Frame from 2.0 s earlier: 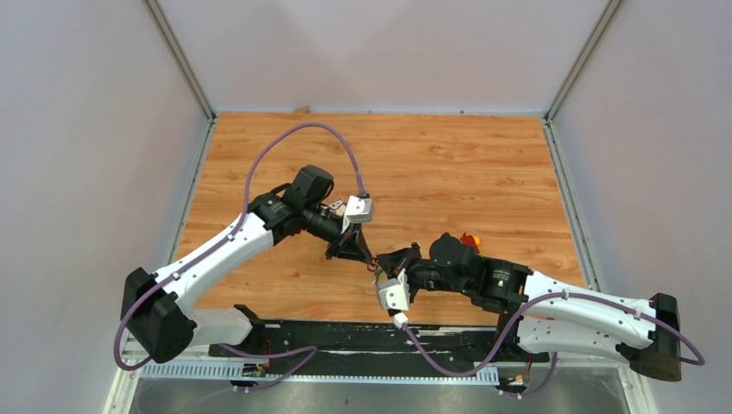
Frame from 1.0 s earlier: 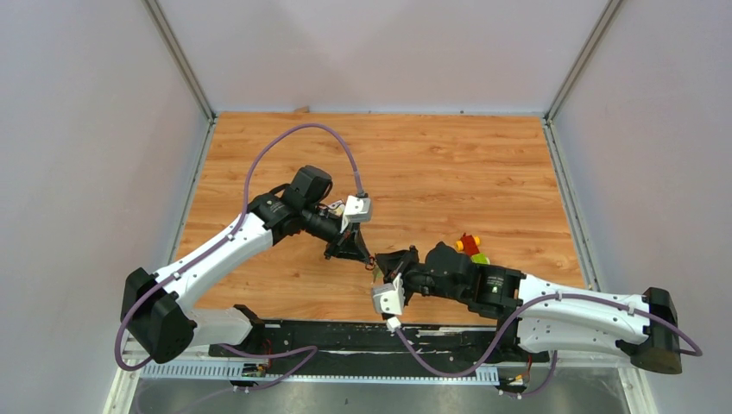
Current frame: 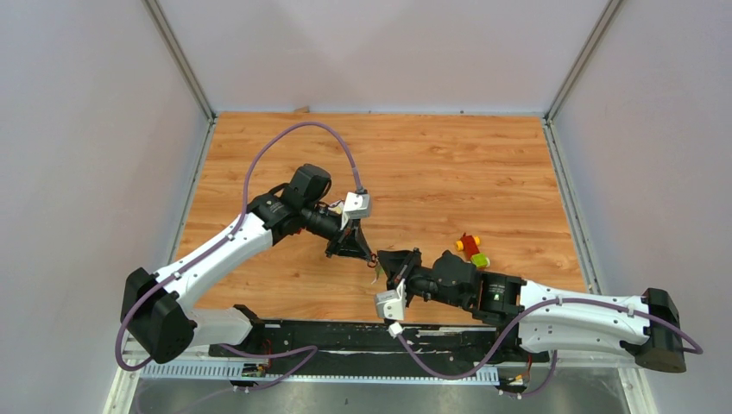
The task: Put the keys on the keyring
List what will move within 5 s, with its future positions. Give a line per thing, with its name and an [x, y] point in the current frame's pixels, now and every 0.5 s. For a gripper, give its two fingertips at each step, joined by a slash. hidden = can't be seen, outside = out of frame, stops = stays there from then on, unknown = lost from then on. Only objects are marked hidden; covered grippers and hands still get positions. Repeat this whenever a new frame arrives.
keyring: [372, 263] [372, 262] [373, 261] [375, 257] [374, 261] [372, 261] [370, 262] [368, 260] [350, 231] hidden [363, 256]
green-headed key: [379, 271] [379, 271] [380, 268] hidden hidden hidden hidden [373, 265] hidden hidden [360, 248]
robot's left gripper: [373, 259]/[373, 259] [373, 259]/[373, 259] [374, 257]/[374, 257] [376, 253]/[376, 253] [374, 255]/[374, 255] [373, 260]/[373, 260] [371, 260]/[371, 260] [367, 255]/[367, 255] [351, 225]/[351, 225] [358, 238]/[358, 238] [369, 241]/[371, 256]
robot's right gripper: [377, 255]/[377, 254] [378, 255]/[378, 253] [378, 251]/[378, 250] [379, 247]/[379, 245] [379, 250]/[379, 249] [376, 254]/[376, 253] [377, 252]/[377, 248] [384, 253]/[383, 246] [400, 229]/[405, 208] [422, 208]/[435, 188] [425, 204]/[439, 184]

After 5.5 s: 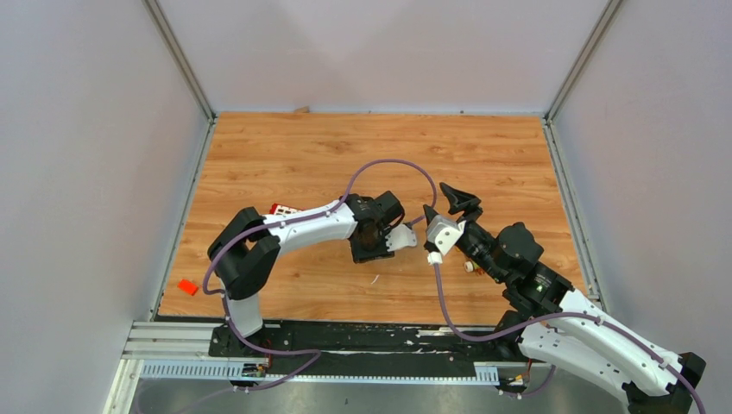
robot's left gripper: [361, 251]/[363, 262] [365, 258]/[367, 269] [374, 268]/[376, 279] [384, 273]/[386, 288] [382, 266]/[386, 287] [371, 232]/[379, 257] [334, 196]/[349, 221] [269, 168]/[298, 178] [248, 170]/[281, 177] stops
robot's right gripper: [424, 205]/[438, 185] [422, 205]/[436, 185] [421, 206]/[434, 186] [421, 206]/[434, 186] [421, 206]/[434, 186] [422, 207]/[437, 184] [421, 198]/[449, 165] [445, 167]/[483, 149] [449, 176]/[487, 162] [454, 169]/[493, 158] [453, 170]/[492, 159]

